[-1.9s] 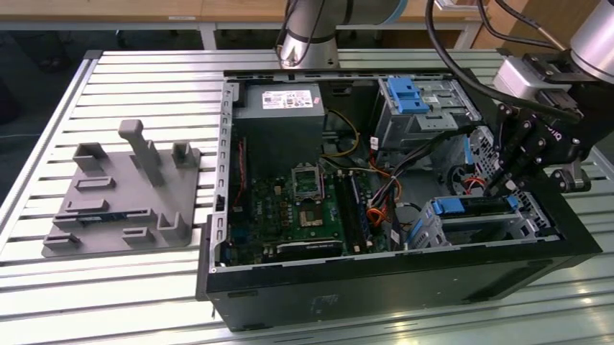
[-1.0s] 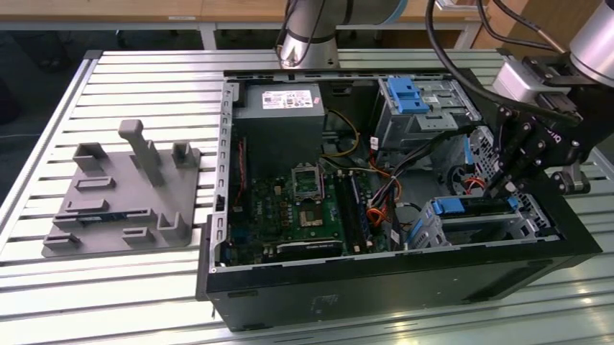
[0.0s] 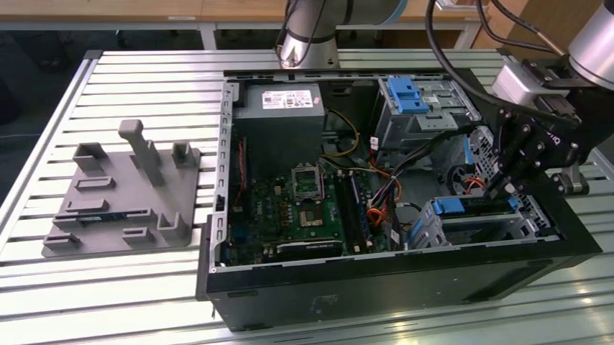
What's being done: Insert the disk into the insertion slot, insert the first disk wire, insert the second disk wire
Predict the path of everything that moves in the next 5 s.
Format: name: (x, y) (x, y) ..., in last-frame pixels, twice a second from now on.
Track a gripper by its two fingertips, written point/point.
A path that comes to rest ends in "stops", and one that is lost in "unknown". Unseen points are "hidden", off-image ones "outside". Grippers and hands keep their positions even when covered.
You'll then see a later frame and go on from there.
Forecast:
gripper: (494, 193)/(497, 197) (493, 193)/(496, 198) (493, 194)/(495, 198) (492, 195)/(495, 199) (491, 196)/(494, 201) (490, 195)/(495, 202) (495, 184)/(504, 197) (505, 173)/(514, 186) (512, 164)/(522, 177) stops

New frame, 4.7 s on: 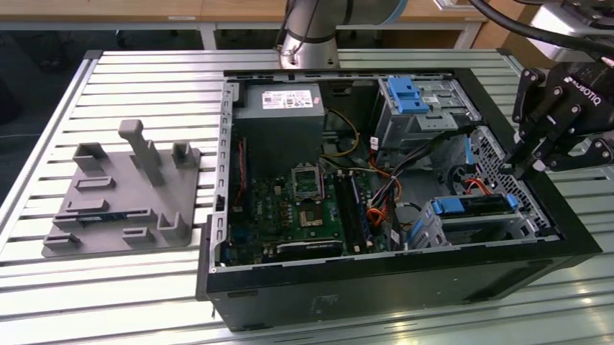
gripper: (512, 163)/(522, 177) (512, 163)/(522, 177) (510, 160)/(522, 176) (502, 150)/(515, 167) (495, 143)/(508, 158) (489, 137)/(501, 150) (481, 130)/(493, 142) (481, 131)/(493, 142) (480, 137)/(493, 147) (470, 138)/(483, 147) (463, 140)/(475, 149)

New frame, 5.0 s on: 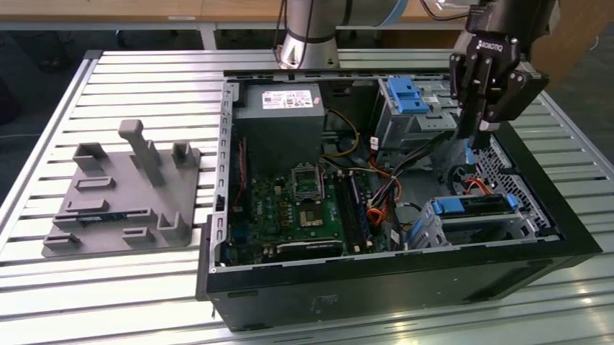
gripper: (463, 140)/(475, 149) (461, 145)/(473, 153) (460, 148)/(472, 157) (462, 150)/(475, 158) (461, 152)/(473, 160) (461, 155)/(474, 164) (461, 159)/(474, 167) (458, 163)/(470, 171) stops

